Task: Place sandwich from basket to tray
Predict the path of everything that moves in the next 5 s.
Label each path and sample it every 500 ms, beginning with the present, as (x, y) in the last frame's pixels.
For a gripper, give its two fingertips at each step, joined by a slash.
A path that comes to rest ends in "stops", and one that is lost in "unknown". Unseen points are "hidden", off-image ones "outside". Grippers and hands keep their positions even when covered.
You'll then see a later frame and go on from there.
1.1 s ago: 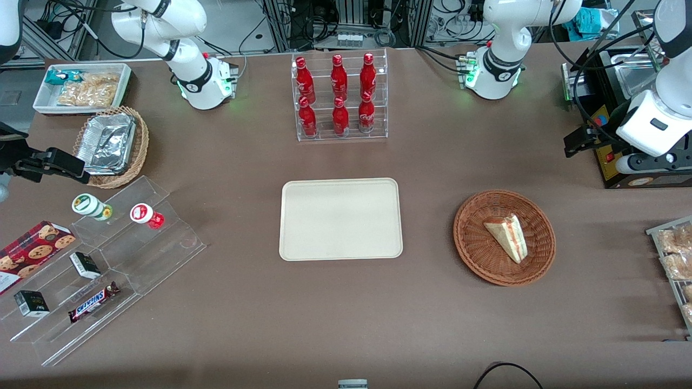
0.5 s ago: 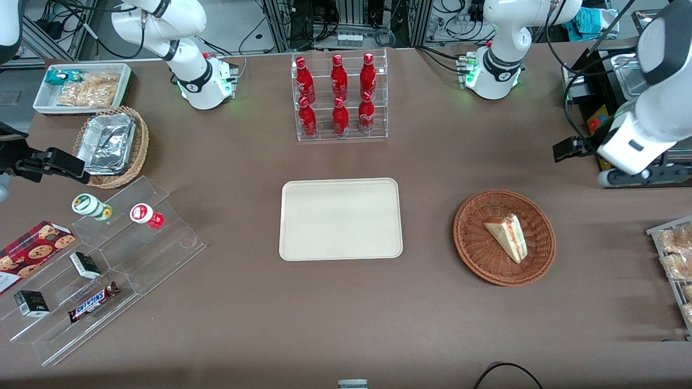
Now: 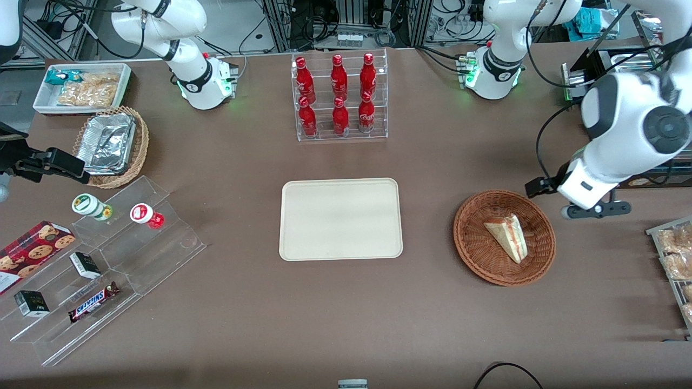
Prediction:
wrapped triangular sandwich: (507, 237) (507, 237) (507, 237) (507, 237) (488, 231) (431, 226) (363, 223) (350, 222) (343, 226) stops
gripper: (530, 195)/(565, 192) (511, 222)/(536, 207) (500, 232)/(519, 212) (503, 230)/(510, 223) (496, 218)/(500, 216) (422, 203)/(426, 202) (364, 204)/(368, 203) (347, 205)/(351, 205) (338, 212)/(348, 210) (338, 205)/(368, 200) (401, 215)/(433, 204)

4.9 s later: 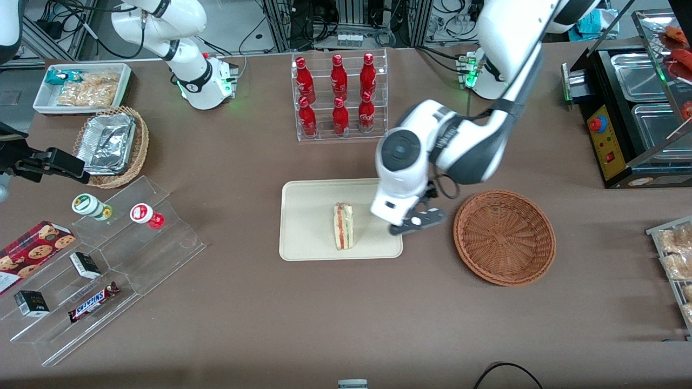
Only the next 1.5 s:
gripper: (391, 212)/(423, 202) (447, 212)/(481, 204) (496, 185)/(533, 180) (543, 158)/(583, 152)

